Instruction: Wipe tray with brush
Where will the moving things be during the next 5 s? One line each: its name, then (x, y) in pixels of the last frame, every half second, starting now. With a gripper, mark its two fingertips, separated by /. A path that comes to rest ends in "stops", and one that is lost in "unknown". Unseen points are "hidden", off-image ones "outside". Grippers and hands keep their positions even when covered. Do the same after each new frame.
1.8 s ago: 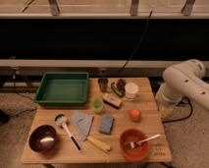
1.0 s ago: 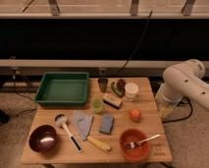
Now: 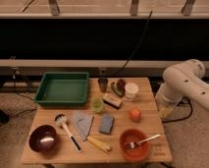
robot's right gripper: (160, 118)/(155, 99) (160, 119)/(154, 99) (140, 123)/(135, 103) (113, 130)/(109, 111) (98, 140)/(95, 120) (97, 141)/(94, 121) (94, 142)/(91, 122) (78, 142)/(76, 123) (73, 145)/(72, 127) (71, 148)/(71, 129) (70, 148)/(73, 129)

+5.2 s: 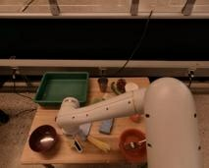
white dish brush: (69, 133) (68, 133) (68, 134) (70, 135) (77, 127) (78, 127) stops
dark purple bowl: (43, 139) (43, 139) (42, 139) (37, 148) stops
blue sponge: (106, 124) (106, 124) (106, 124) (108, 123) (110, 119) stops
yellow toy corn: (100, 144) (100, 144) (100, 144) (101, 143) (103, 143) stops
robot's right gripper: (70, 148)/(72, 129) (69, 147)/(71, 132) (71, 141)/(71, 138) (76, 137)/(76, 135) (79, 127)/(79, 126) (79, 123)/(80, 120) (75, 135)/(78, 118) (70, 139)/(74, 117) (79, 139)/(82, 117) (88, 142)/(92, 121) (92, 138)/(95, 126)

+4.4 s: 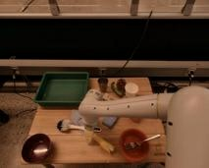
white dish brush: (78, 127) (78, 126) (78, 125) (78, 124) (80, 121) (85, 117) (91, 113) (95, 109) (95, 101) (91, 94) (86, 87)
gray cloth: (83, 123) (83, 123) (83, 123) (83, 123) (83, 123) (84, 123) (90, 124) (93, 125) stops
robot's right gripper: (87, 141)/(91, 120) (91, 139)/(94, 125) (94, 133)/(95, 129) (94, 131)/(94, 128) (95, 125)/(95, 122) (97, 119)/(98, 116) (98, 113)/(98, 109) (96, 105)/(96, 101) (96, 98)/(96, 94) (92, 91)/(92, 87) (83, 82)/(82, 77)

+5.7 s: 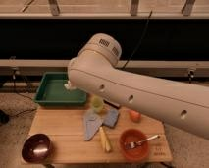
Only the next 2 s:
white dish brush: (76, 82) (79, 80) (80, 75) (78, 78) (77, 82)
robot's right gripper: (73, 79)/(72, 75) (76, 78)/(75, 74) (78, 73)/(78, 69) (77, 77)/(77, 73) (75, 80)/(75, 76)

